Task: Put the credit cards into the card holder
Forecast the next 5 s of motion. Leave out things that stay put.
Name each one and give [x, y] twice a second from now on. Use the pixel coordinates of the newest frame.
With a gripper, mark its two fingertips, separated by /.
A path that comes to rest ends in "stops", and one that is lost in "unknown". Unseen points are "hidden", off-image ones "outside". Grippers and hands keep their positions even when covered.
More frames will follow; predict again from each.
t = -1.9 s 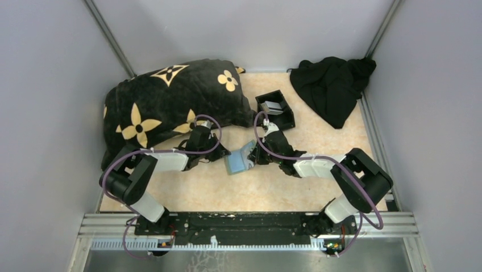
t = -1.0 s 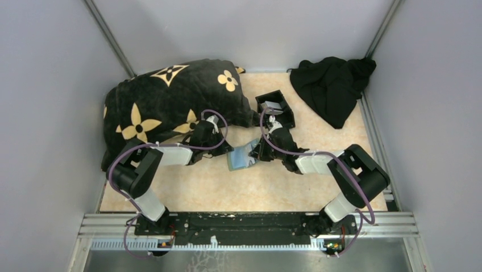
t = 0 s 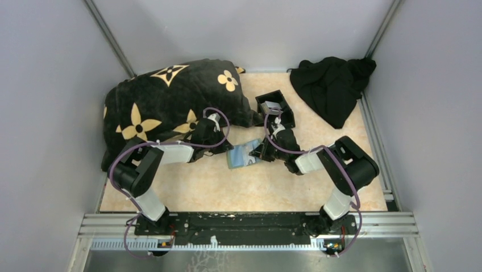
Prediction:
green and blue card holder: [246, 153] [246, 152] [246, 150] [246, 149] [247, 146] [247, 145] [248, 145] [250, 145] stops
silver credit card: [252, 156] [251, 154] [251, 153] [251, 151] [252, 148] [253, 147] [253, 148] [253, 148] [255, 146] stops
robot's left gripper: [231, 147]/[231, 147] [231, 147]/[231, 147] [230, 147]/[230, 147] [231, 143]/[231, 143] [233, 140]/[233, 140] [235, 140]/[235, 140] [236, 138]/[237, 138] [239, 137]/[239, 137] stops
robot's right gripper: [250, 153]/[250, 153] [250, 152]/[250, 152] [251, 150]/[251, 150] [250, 147]/[250, 147] [252, 143]/[252, 143] [252, 143]/[252, 143] [252, 146]/[252, 146] [253, 146]/[253, 146] [256, 142]/[256, 142] stops

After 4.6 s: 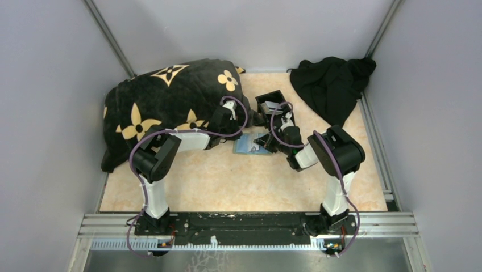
robot's right gripper: [255, 140]/[255, 140] [253, 141]/[253, 141] [244, 138]/[253, 141] [245, 139]/[256, 141] [245, 141]/[260, 141] [244, 143]/[262, 141] [244, 144]/[261, 141] stops

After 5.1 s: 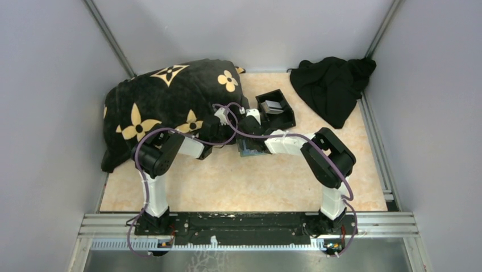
green and blue card holder: [257, 144] [257, 144] [257, 144] [257, 144] [255, 144] [255, 144] [255, 144] [255, 146] [255, 148] [258, 154] [258, 155]
robot's left gripper: [245, 140]/[245, 140] [244, 141]/[245, 141] [239, 151]/[241, 151] [241, 159]/[242, 158] [241, 162]/[242, 161] [240, 163]/[241, 162] [240, 163]/[241, 162] [239, 163]/[240, 162] [238, 164]/[239, 163] stops
robot's right gripper: [242, 146]/[260, 142] [242, 146]/[259, 142] [243, 146]/[259, 142] [243, 145]/[258, 142] [242, 145]/[254, 143] [238, 146]/[254, 143] [240, 146]/[253, 143] [241, 146]/[252, 144] [237, 148]/[253, 146] [242, 153]/[256, 151] [242, 153]/[256, 151]

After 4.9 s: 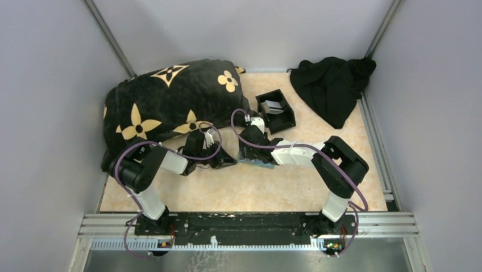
robot's left gripper: [234, 163]/[235, 162] [235, 159]/[235, 158] [235, 157]/[236, 157] [235, 158]/[235, 158] [226, 159]/[226, 159] [225, 152]/[225, 152] [231, 148]/[232, 148] [236, 149]/[236, 149] [239, 152]/[239, 152] [241, 157]/[241, 157] [243, 162]/[243, 162]
robot's right gripper: [242, 153]/[256, 151] [241, 152]/[255, 150] [240, 151]/[254, 149] [244, 144]/[259, 142] [259, 154]/[263, 154] [268, 160]/[269, 160] [271, 155]/[273, 155] [274, 152]/[275, 152] [282, 157]/[283, 157] stops

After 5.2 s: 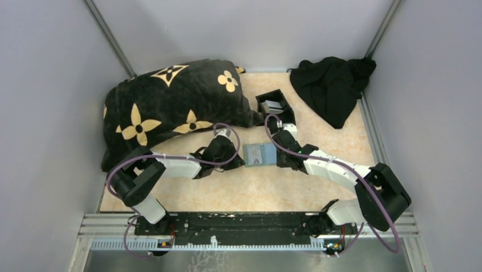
robot's left gripper: [244, 163]/[244, 163] [237, 163]/[238, 163] [231, 156]/[236, 155] stops
robot's right gripper: [281, 160]/[282, 160] [271, 143]/[280, 143] [266, 107]/[281, 107] [269, 102]/[283, 102] [265, 105]/[278, 105] [265, 105]/[277, 106] [264, 106]/[274, 106] [263, 106]/[272, 107] stops

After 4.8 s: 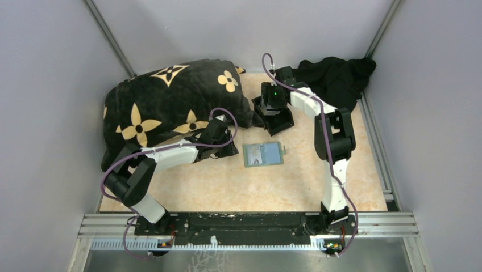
robot's left gripper: [232, 152]/[237, 151] [233, 150]/[238, 149] [237, 145]/[242, 144] [248, 133]/[253, 132] [254, 129]/[258, 128] [257, 128]/[261, 126] stops

